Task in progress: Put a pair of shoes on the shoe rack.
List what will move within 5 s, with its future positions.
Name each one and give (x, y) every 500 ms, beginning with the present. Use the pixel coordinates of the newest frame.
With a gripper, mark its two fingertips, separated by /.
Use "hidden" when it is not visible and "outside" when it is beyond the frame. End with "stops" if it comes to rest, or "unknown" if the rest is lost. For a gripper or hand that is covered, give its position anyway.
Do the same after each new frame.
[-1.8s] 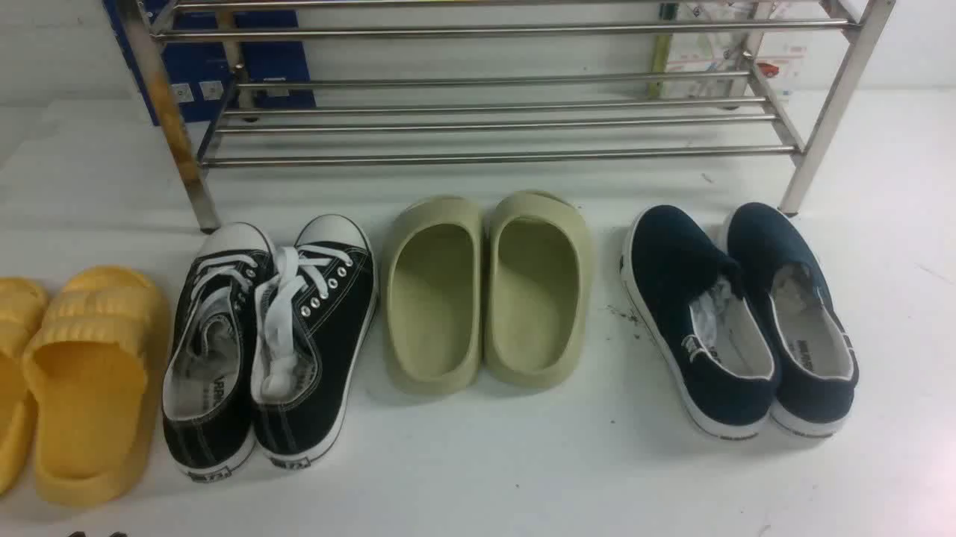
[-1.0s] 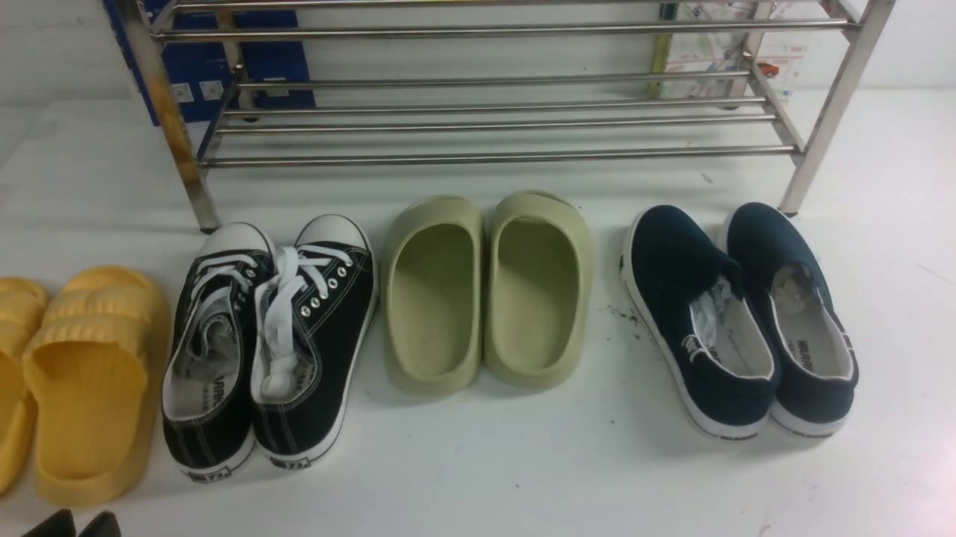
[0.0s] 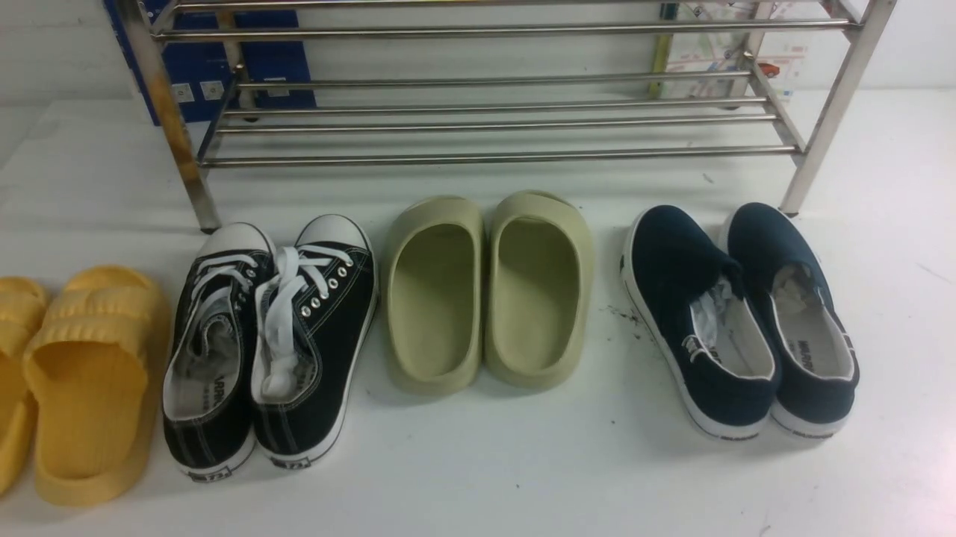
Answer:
black lace-up sneaker: (218, 351) (218, 351) (218, 351) (210, 336) (237, 283) (255, 231) (267, 183) (279, 134) (282, 127) (283, 126) (285, 117)
robot's left gripper: outside (152, 354)/(190, 340) (141, 407)/(202, 391) (168, 402)/(168, 402) (146, 354)/(146, 354) (216, 223)/(216, 223) (225, 156)/(225, 156) (233, 168)/(234, 168) (220, 162)/(253, 154) (203, 140)/(235, 134) (267, 190)/(267, 190)

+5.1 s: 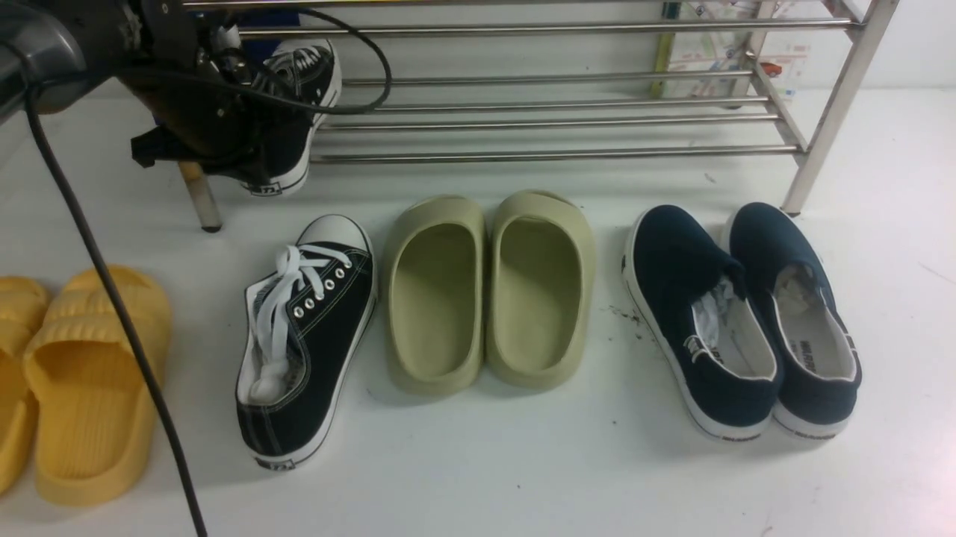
black lace-up sneaker: (305, 342) (305, 342) (305, 342) (305, 342) (305, 340) (291, 334) (334, 299) (365, 214) (388, 139) (387, 133) (385, 128)
robot's left gripper: (267, 174)/(267, 174) (266, 166)/(268, 165) (165, 162)/(222, 156) (165, 377)/(223, 362) (237, 413)/(274, 401) (250, 391)/(250, 391) (266, 375)/(266, 375) (315, 222)/(315, 222) (349, 183)/(351, 183) (350, 171)/(354, 170) (340, 159)/(370, 148)

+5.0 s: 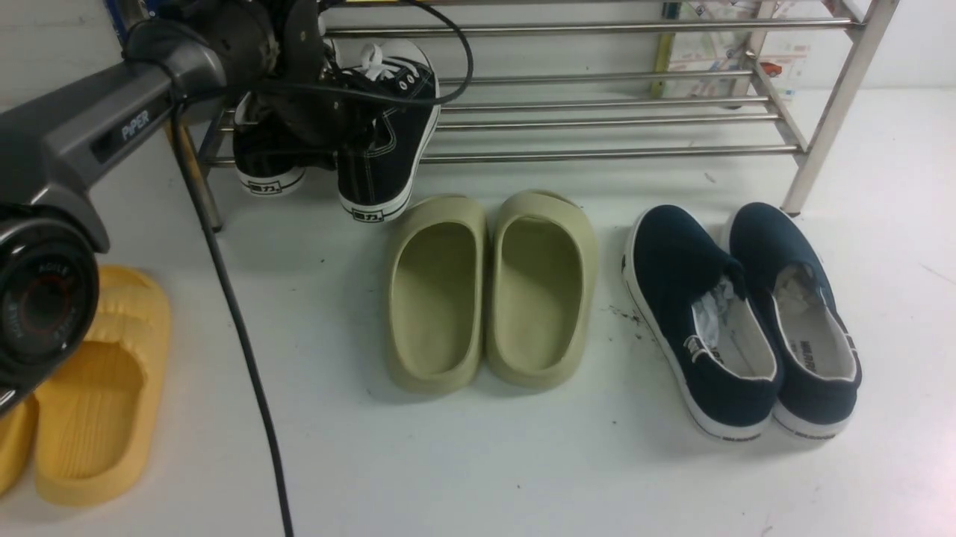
robot's left gripper: (340, 159)/(370, 148) (306, 143)/(334, 136) (384, 207)/(384, 207) (392, 164)/(392, 164) (365, 181)/(404, 166) (143, 3)/(153, 0) outside (16, 359)/(16, 359) (111, 535)/(111, 535) outside outside

